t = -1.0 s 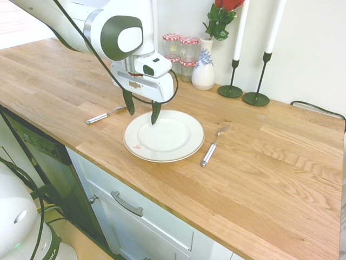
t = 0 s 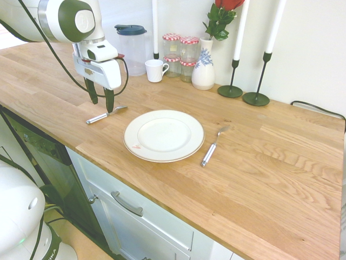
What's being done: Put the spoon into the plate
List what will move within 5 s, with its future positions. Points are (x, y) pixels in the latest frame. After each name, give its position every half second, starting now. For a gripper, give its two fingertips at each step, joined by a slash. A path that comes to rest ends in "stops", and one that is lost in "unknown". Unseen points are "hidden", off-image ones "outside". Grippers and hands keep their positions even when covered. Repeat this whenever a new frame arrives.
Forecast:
metal spoon: (106, 115) (106, 115) (106, 115) (106, 115) (106, 115) (106, 113) (111, 96) (142, 85) (164, 112) (176, 129) (178, 135)
gripper: (110, 110)/(96, 102) (104, 119)/(92, 111) (105, 124)/(93, 115) (104, 122)/(95, 115) (101, 119)/(97, 116) (99, 117)/(98, 117) (100, 97)/(100, 97) (138, 89)/(137, 88) (164, 121)/(162, 120) (176, 137)/(175, 136) (174, 142)/(173, 142)

